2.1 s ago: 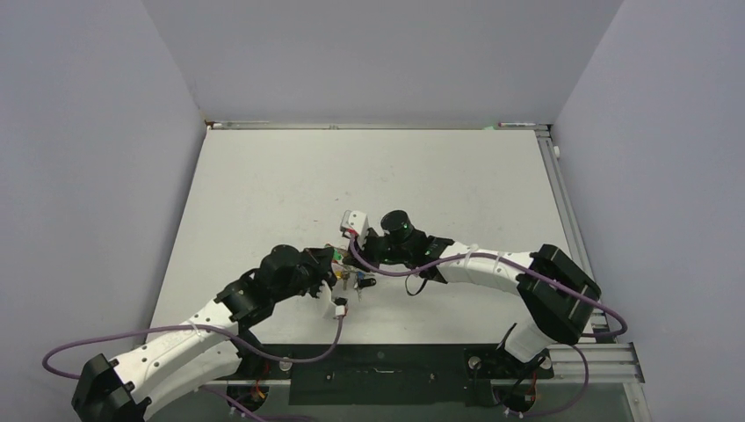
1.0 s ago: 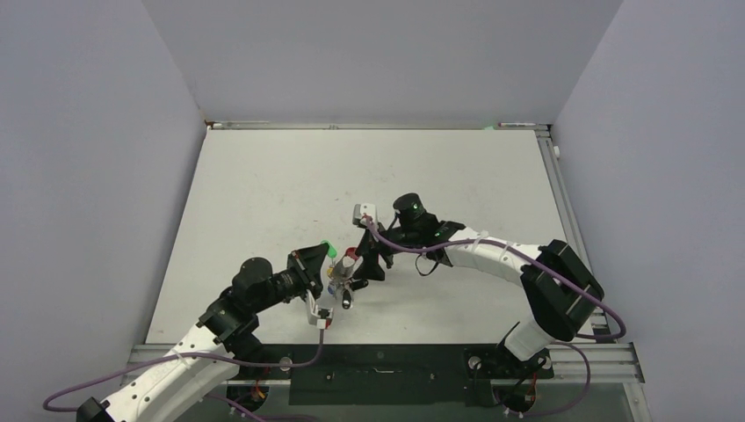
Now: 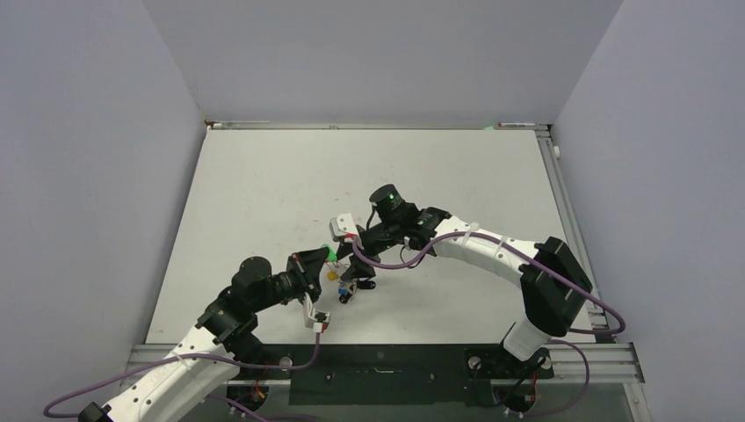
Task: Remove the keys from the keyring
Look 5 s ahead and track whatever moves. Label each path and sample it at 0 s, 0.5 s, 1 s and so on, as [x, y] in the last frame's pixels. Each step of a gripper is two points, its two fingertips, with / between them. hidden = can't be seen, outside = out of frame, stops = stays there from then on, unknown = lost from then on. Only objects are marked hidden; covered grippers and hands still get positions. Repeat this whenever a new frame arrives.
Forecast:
robot's left gripper: [328, 249]/[328, 251] [328, 250]/[327, 251] [326, 250]/[326, 251] [326, 249]/[325, 250] [325, 248]/[325, 250] [325, 248]/[324, 249] [323, 247]/[323, 248] [321, 248]/[321, 249] [315, 256]/[314, 257] [316, 262]/[316, 263] [315, 263]/[314, 270]
robot's right gripper: [341, 279]/[335, 260] [339, 279]/[335, 266] [338, 281]/[333, 267] [337, 281]/[332, 269] [336, 278]/[332, 267] [333, 276]/[330, 267] [330, 271]/[328, 265] [330, 267]/[329, 264] [335, 254]/[334, 252] stops

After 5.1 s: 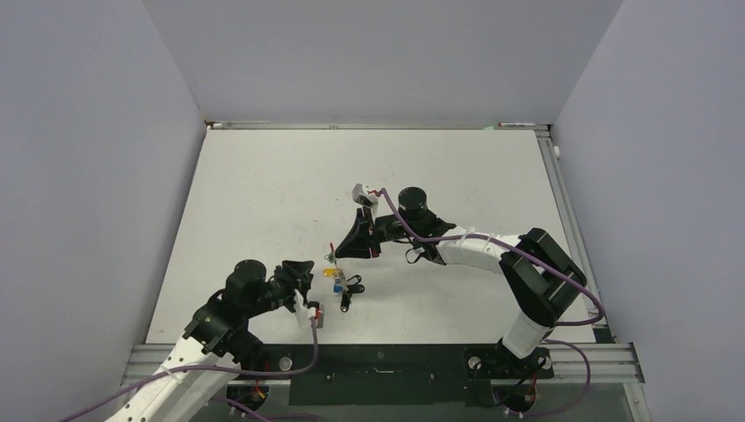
robot's left gripper: [313, 263]/[313, 273] [316, 253]/[320, 265] [323, 247]/[328, 258] [322, 242]/[327, 251] [326, 232]/[329, 239] [332, 243]/[335, 249] [336, 248]/[336, 249] [336, 255]/[336, 256] [339, 265]/[340, 266] stops
robot's right gripper: [335, 254]/[335, 252] [335, 253]/[335, 251] [335, 254]/[335, 252] [336, 253]/[336, 251] [339, 251]/[339, 249] [339, 249]/[339, 247] [338, 248]/[338, 245] [341, 260]/[340, 246] [340, 273]/[337, 258] stops

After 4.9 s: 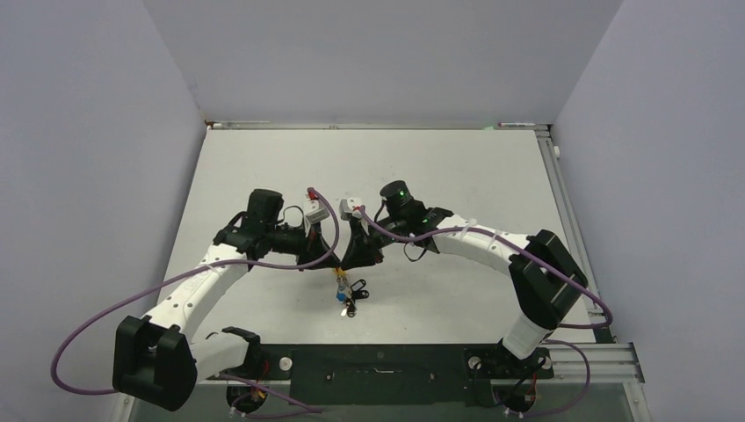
metal keyring with red handle and tagged keys: [346, 281] [342, 274] [341, 270] stops
robot's left gripper: [341, 262]/[341, 263] [335, 246]/[337, 251] [335, 243]/[337, 249] [335, 250]/[336, 255] [325, 236]/[327, 246] [327, 238]/[329, 252] [331, 249]/[331, 251] [332, 252]/[332, 253] [333, 252]/[334, 254] [324, 238]/[326, 246] [330, 233]/[332, 240]
robot's right gripper: [341, 269]/[340, 266] [339, 256]/[339, 254] [337, 253]/[337, 251] stops

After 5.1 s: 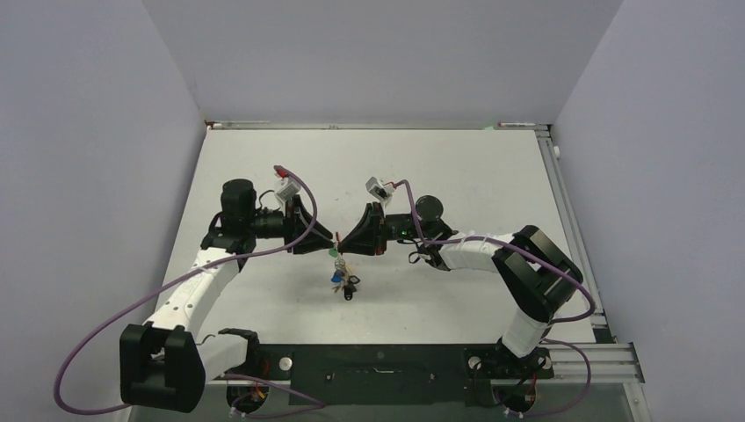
robot's left gripper: [333, 235]/[334, 242] [337, 239]/[337, 243] [336, 246]/[336, 247] [338, 257]/[338, 259] [337, 259]/[337, 261] [337, 259]/[338, 261] [338, 258]/[338, 259] [332, 241]/[334, 255] [330, 239]/[333, 257] [332, 245]/[333, 251] [329, 253]/[329, 254]
robot's right gripper: [338, 248]/[337, 246] [337, 247]/[337, 245] [340, 250]/[339, 240] [338, 257]/[336, 245] [340, 263]/[338, 254] [338, 261]/[337, 257] [339, 262]/[338, 259] [339, 250]/[338, 248] [337, 249]/[337, 246] [336, 248]/[335, 246] [339, 242]/[339, 240]

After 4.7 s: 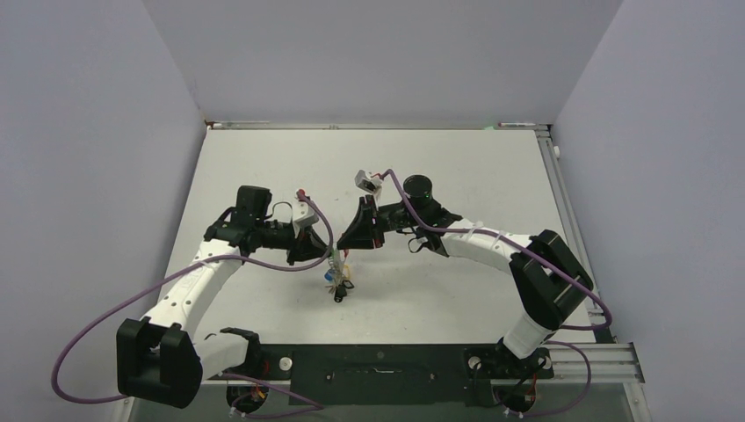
metal keyring with red handle and tagged keys: [339, 267] [342, 263] [344, 258] [346, 248] [366, 231] [368, 233] [368, 234] [368, 234] [364, 237] [359, 241] [353, 248]
key with green tag: [329, 253] [333, 253] [336, 253] [310, 243] [260, 230] [250, 234] [247, 235] [247, 235] hidden hidden hidden
robot's left gripper: [331, 251]/[331, 253] [333, 251]/[333, 253] [340, 258]/[340, 259] [309, 236]/[310, 237] [261, 225]/[263, 225] [243, 234]/[244, 234] [243, 234]/[256, 237] [242, 207]/[266, 216] [286, 196]/[309, 212] [336, 221]/[349, 242] [351, 227]/[355, 233]
robot's right gripper: [337, 245]/[337, 243] [339, 239]/[339, 237] [335, 238]/[335, 236] [353, 221]/[353, 219] [369, 209]/[369, 207] [369, 212]/[370, 210] [369, 212]/[370, 210] [369, 212]/[369, 210] [365, 216]/[366, 214] [355, 220]/[356, 219] [349, 225]/[350, 224]

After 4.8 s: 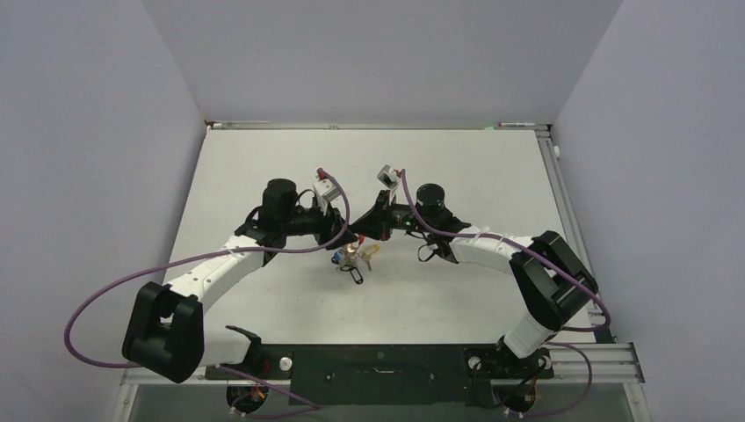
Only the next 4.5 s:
metal keyring with red handle and tagged keys: [353, 248] [355, 247] [361, 236] [362, 228] [365, 241] [372, 279] [377, 259] [382, 240] stops
robot's left gripper: [351, 227]/[357, 236] [349, 228]/[350, 229] [345, 212]/[346, 213] [344, 210]/[345, 211] [303, 184]/[319, 193] [282, 187]/[303, 197] [277, 197]/[301, 207] [274, 203]/[299, 213] [249, 185]/[278, 191] [237, 213]/[268, 217]
robot's right gripper: [350, 228]/[351, 226] [351, 226]/[357, 216] [366, 221]/[377, 200] [360, 226]/[363, 219] [373, 228]/[375, 223] [375, 273]/[374, 268] [384, 242]/[384, 238] [384, 233]/[384, 216] [409, 199]/[422, 180] [452, 213]/[477, 201]

